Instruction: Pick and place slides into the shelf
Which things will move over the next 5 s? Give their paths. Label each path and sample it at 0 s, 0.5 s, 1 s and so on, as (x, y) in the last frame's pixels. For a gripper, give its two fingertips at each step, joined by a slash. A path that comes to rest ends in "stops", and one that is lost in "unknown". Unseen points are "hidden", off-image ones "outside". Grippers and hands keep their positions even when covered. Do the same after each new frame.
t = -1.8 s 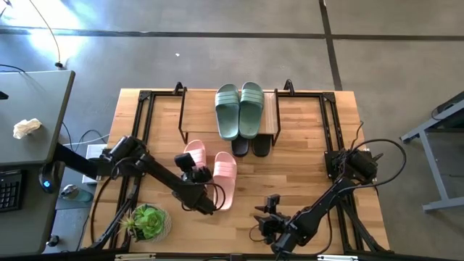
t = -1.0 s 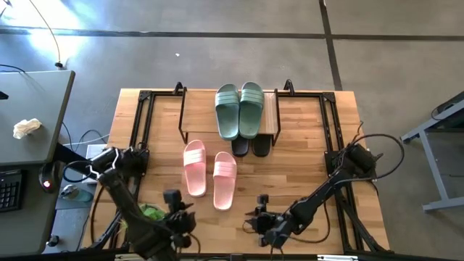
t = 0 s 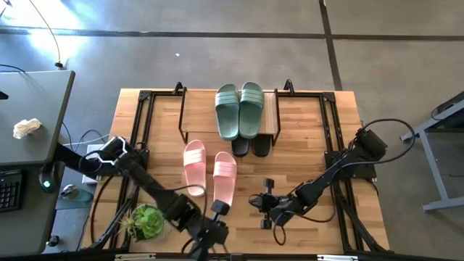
pink slide sandal: (195, 168) (195, 168) (195, 168) (195, 168) (194, 167) (195, 167) (196, 167) (196, 163) (198, 157) stops
pink slide sandal: (225, 181) (225, 181) (224, 180) (221, 177) (220, 175) (220, 175) (220, 175) (219, 168) (220, 156) (219, 142) (219, 135)
robot's left gripper: (224, 237)/(224, 237) (216, 219)/(216, 219) (200, 188)/(200, 188) (196, 185)/(196, 185) (192, 184)/(192, 184) (188, 181)/(188, 181) (189, 173)/(189, 173) (191, 161)/(191, 161) (195, 155)/(195, 155) stops
robot's right gripper: (249, 202)/(249, 202) (239, 192)/(239, 192) (238, 182)/(238, 182) (232, 175)/(232, 175) (235, 179)/(235, 179) (238, 207)/(238, 207) (229, 210)/(229, 210) (225, 198)/(225, 198) (223, 184)/(223, 184) (222, 169)/(222, 169) (223, 160)/(223, 160)

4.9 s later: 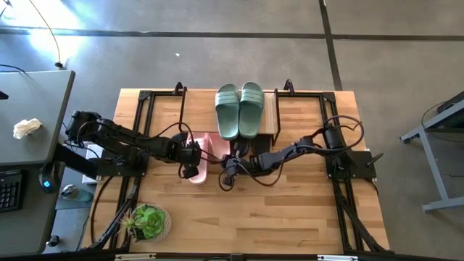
pink slide sandal: (198, 156) (198, 156) (198, 156) (198, 156) (198, 156) (198, 156) (197, 155) (197, 151) (197, 144) (198, 135) (198, 132)
robot's left gripper: (195, 155)/(195, 155) (194, 155)/(194, 155) (194, 160)/(194, 160) (194, 183)/(194, 183) (203, 201)/(203, 201) (201, 196)/(201, 197) (202, 187)/(202, 187) (201, 180)/(201, 180) (201, 168)/(201, 168) (201, 159)/(201, 159) (201, 157)/(201, 157)
robot's right gripper: (223, 161)/(223, 161) (222, 161)/(222, 161) (212, 194)/(212, 194) (216, 191)/(216, 191) (224, 187)/(224, 187) (234, 180)/(234, 180) (237, 178)/(237, 178) stops

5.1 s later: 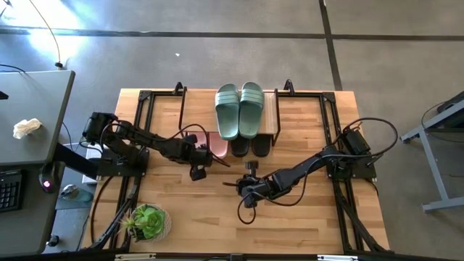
robot's left gripper: (201, 158)/(201, 158) (218, 167)/(218, 167) (218, 164)/(218, 164) (219, 157)/(219, 157) (218, 162)/(218, 162) (200, 164)/(200, 164) (201, 159)/(201, 159) (206, 167)/(206, 167) (203, 166)/(203, 166) (190, 165)/(190, 165) (153, 138)/(153, 138)
robot's right gripper: (238, 181)/(238, 181) (239, 181)/(239, 181) (240, 181)/(240, 181) (240, 180)/(240, 180) (240, 180)/(240, 180) (240, 180)/(240, 180) (240, 180)/(240, 180) (245, 180)/(245, 180) (270, 176)/(270, 176) (267, 186)/(267, 186) (306, 141)/(306, 141)

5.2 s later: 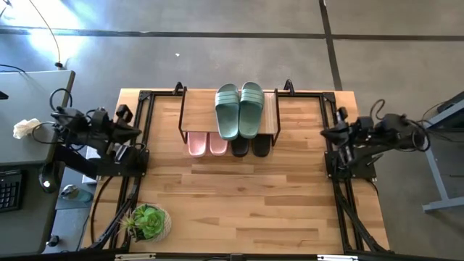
robot's left gripper: (144, 133)/(144, 133) (141, 137)/(141, 137) (153, 153)/(153, 153) (167, 163)/(167, 163) (172, 167)/(172, 167) (179, 167)/(179, 167) stops
robot's right gripper: (317, 134)/(317, 134) (331, 129)/(331, 129) (317, 141)/(317, 141) (308, 149)/(308, 149) (304, 152)/(304, 152) (295, 155)/(295, 155) stops

